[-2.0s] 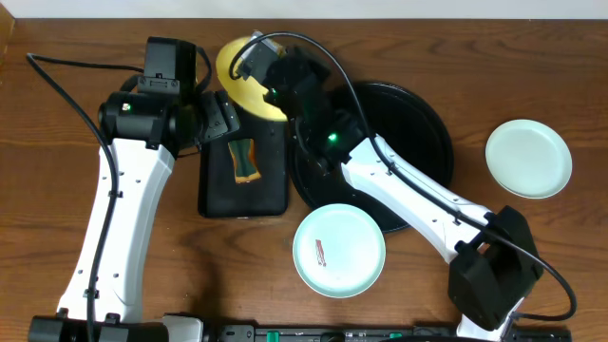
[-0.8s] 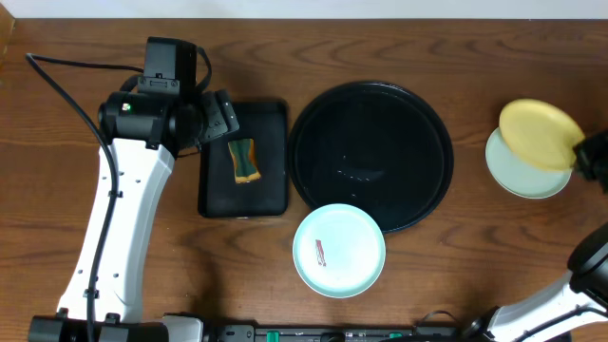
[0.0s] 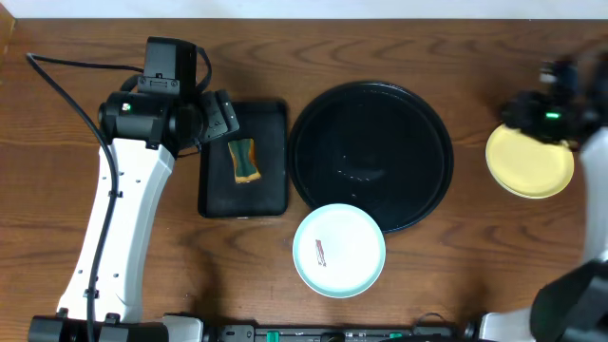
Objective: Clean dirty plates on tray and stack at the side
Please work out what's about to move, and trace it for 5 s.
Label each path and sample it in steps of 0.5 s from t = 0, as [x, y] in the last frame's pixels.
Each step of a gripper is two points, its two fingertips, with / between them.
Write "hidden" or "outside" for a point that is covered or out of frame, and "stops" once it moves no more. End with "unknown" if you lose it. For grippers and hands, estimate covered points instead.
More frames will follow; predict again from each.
mint green plate: [339, 250] [339, 250] [334, 257] [334, 257] [336, 246] [342, 198] [351, 181] [359, 168] stops
robot's left gripper: [181, 135]/[225, 117] [181, 135]/[225, 117] [181, 135]/[225, 117] [181, 135]/[225, 117] [181, 135]/[225, 117] [181, 135]/[225, 117] [181, 135]/[225, 117] [181, 135]/[225, 117] [181, 135]/[225, 117] [210, 152]/[246, 140] [242, 173]/[248, 171]
robot's right gripper: [487, 110]/[506, 117] [372, 208]/[389, 202] [367, 216]/[381, 208] [361, 222]/[375, 212] [369, 229]/[369, 229] [378, 159]/[378, 159] [389, 154]/[406, 147] [402, 134]/[425, 132] [391, 173]/[400, 174] [396, 164]/[396, 164] [396, 164]/[396, 164]

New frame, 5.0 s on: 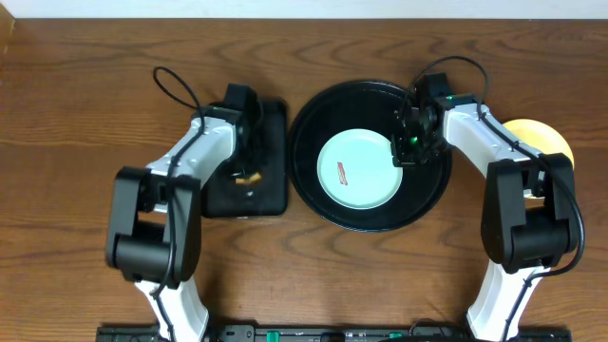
green and yellow sponge: [245, 163] [246, 165] [246, 165] [245, 170] [246, 172] [263, 147] [323, 143] [351, 166] [337, 158] [355, 159] [349, 157]
robot's left gripper: [242, 173]/[248, 171] [237, 169]/[249, 166] [239, 155]/[241, 155] [227, 159]/[245, 155] [244, 176]/[248, 175] [249, 157]/[251, 156] [327, 142]/[329, 141] [357, 171]/[359, 171] [319, 155]/[321, 155] [353, 156]/[355, 156] [333, 149]/[335, 149]

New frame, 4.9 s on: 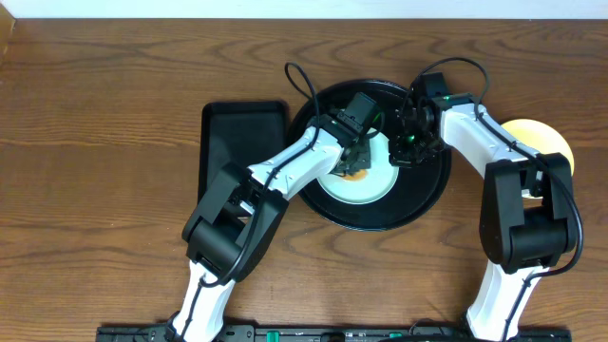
mint green plate: [356, 164] [353, 158] [354, 159] [354, 158] [355, 158] [356, 159] [356, 159] [357, 160] [332, 126] [306, 113] [280, 100]
green and yellow sponge: [352, 161] [337, 140] [334, 148] [339, 141] [340, 137] [324, 147] [257, 143] [234, 179] stops
robot's left gripper: [346, 160]/[348, 160] [321, 131]/[323, 131] [315, 147]/[317, 147] [335, 125]/[337, 125] [328, 123]/[330, 124] [315, 149]/[317, 149] [247, 141]/[250, 141] [221, 174]/[238, 170] [178, 153]/[215, 137] [150, 154]/[195, 133] [150, 154]/[195, 133]
robot's right gripper: [395, 163]/[395, 163] [392, 162]/[392, 162] [392, 162]/[392, 162] [393, 162]/[393, 162] [394, 161]/[394, 161] [395, 159]/[395, 159] [394, 157]/[394, 157] [393, 151]/[393, 151] [364, 105]/[364, 105] [284, 94]/[284, 94] [274, 73]/[274, 73]

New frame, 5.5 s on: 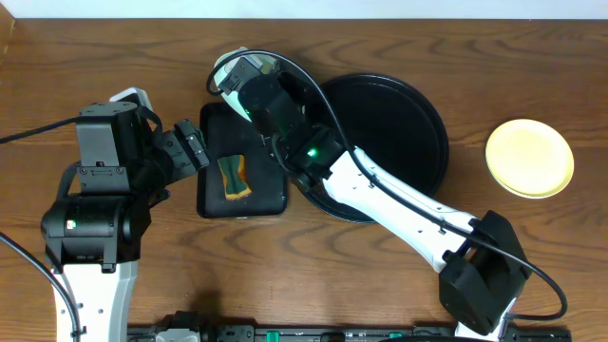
mint green plate: [255, 86] [255, 85] [256, 88] [270, 99] [333, 85] [508, 102] [521, 136] [529, 156] stops
robot's right gripper: [280, 64]/[280, 64] [281, 61]/[281, 61] [281, 61]/[281, 61] [294, 73]/[294, 73] [380, 72]/[380, 72] [554, 125]/[554, 125] [569, 164]/[582, 185] [461, 101]/[493, 109] [328, 151]/[360, 122] [316, 164]/[346, 132] [316, 163]/[345, 131]

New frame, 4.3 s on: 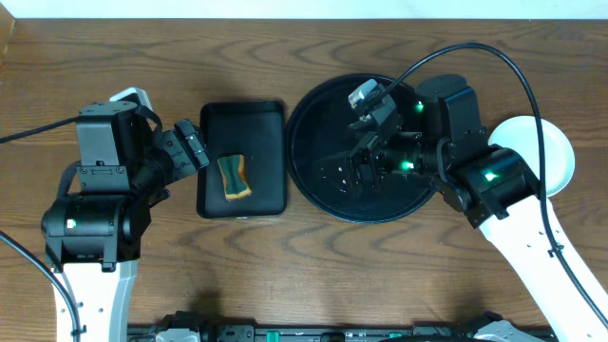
robot's left gripper: [150, 154]/[195, 133] [150, 154]/[195, 133] [150, 154]/[195, 133] [150, 154]/[195, 133] [150, 154]/[195, 133] [150, 154]/[195, 133] [150, 154]/[195, 133] [150, 154]/[195, 133] [116, 165]/[164, 144] [129, 194]/[172, 179] [150, 198]/[189, 184]
robot's right gripper: [316, 164]/[346, 132] [316, 164]/[346, 132] [319, 169]/[350, 139] [386, 180]/[435, 138] [430, 205]/[484, 185] [431, 199]/[485, 184] [428, 203]/[481, 188] stops

